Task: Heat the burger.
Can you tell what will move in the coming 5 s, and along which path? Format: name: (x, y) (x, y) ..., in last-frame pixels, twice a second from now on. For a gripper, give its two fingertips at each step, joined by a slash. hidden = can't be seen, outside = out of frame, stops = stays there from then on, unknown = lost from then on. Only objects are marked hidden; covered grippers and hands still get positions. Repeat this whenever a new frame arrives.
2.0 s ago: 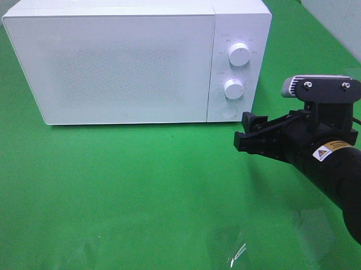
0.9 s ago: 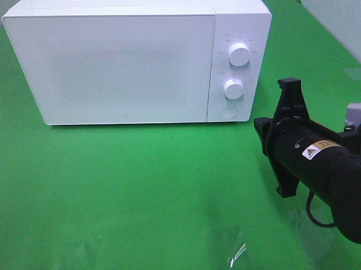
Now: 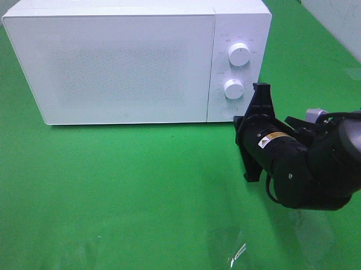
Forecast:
white microwave door: (117, 69) (117, 69) (117, 69) (117, 69) (114, 74) (112, 79) (80, 107) (68, 116) (62, 119) stops
right gripper: (235, 118)/(235, 123) (231, 110)/(231, 114) (228, 109)/(229, 113) (228, 111)/(228, 115) (227, 110)/(227, 114) (226, 109)/(226, 113) (227, 109)/(227, 113) (228, 110)/(228, 114) (229, 112)/(230, 117) (234, 115)/(232, 122) (228, 147)/(231, 152)

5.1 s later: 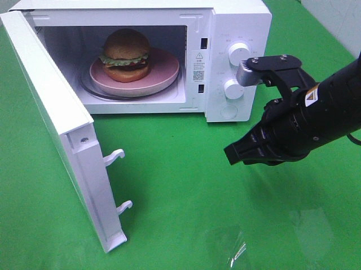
right gripper: (227, 153)/(230, 157) (222, 143)/(224, 149) (217, 133)/(217, 141) (193, 113)/(194, 126) (167, 95)/(168, 113) (153, 87)/(154, 110) (143, 85)/(144, 110) (137, 85)/(138, 113) (134, 86)/(135, 114) (134, 87)/(134, 107) (134, 90)/(134, 97)

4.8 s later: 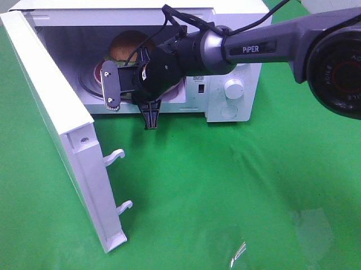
burger with lettuce: (131, 57) (128, 62) (124, 68) (122, 73) (127, 78) (148, 82) (173, 84) (196, 89) (220, 92) (264, 82) (320, 76)
pink plate: (139, 73) (138, 78) (136, 84) (136, 89) (145, 95) (166, 100) (191, 105) (216, 112) (241, 117) (287, 115) (344, 109)
right gripper: (134, 88)/(134, 97) (136, 93)/(136, 100) (141, 100)/(142, 106) (145, 108)/(146, 115) (157, 117)/(158, 125) (178, 127)/(180, 134) (202, 136)/(203, 144) (225, 147)/(230, 158) (252, 154)/(258, 168) (294, 152)/(299, 168) (341, 143)/(342, 162)

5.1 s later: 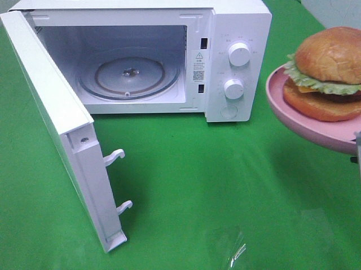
burger with lettuce: (333, 75) (356, 93) hidden hidden hidden hidden hidden hidden hidden hidden hidden
pink plate: (356, 108) (360, 104) hidden hidden hidden hidden hidden hidden hidden hidden (360, 192)
right gripper: (351, 141)/(351, 160) outside outside outside outside outside outside (356, 191)/(357, 200) (351, 192)/(353, 201) (343, 191)/(342, 200) (335, 178)/(333, 189)

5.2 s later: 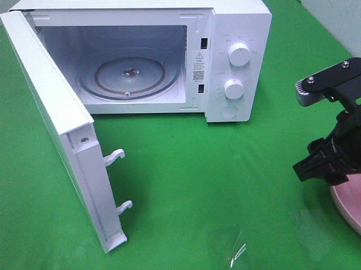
right gripper: (333, 172)/(332, 183) (326, 177)/(331, 189) outside outside outside outside outside outside outside outside outside

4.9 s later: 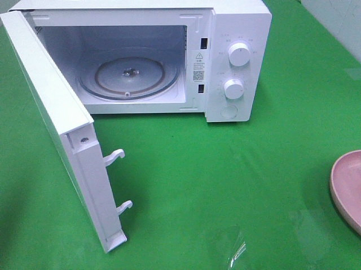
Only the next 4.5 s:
white microwave door: (62, 119) (62, 119) (62, 119) (79, 108) (98, 95) (110, 81) (115, 72) (116, 70) stops
left gripper: outside outside (11, 116)/(3, 89) (37, 110)/(30, 84) (67, 103)/(61, 79) (105, 91)/(97, 71) (150, 81)/(139, 63) (186, 79)/(174, 62) (200, 78)/(184, 63) (201, 80)/(183, 67)

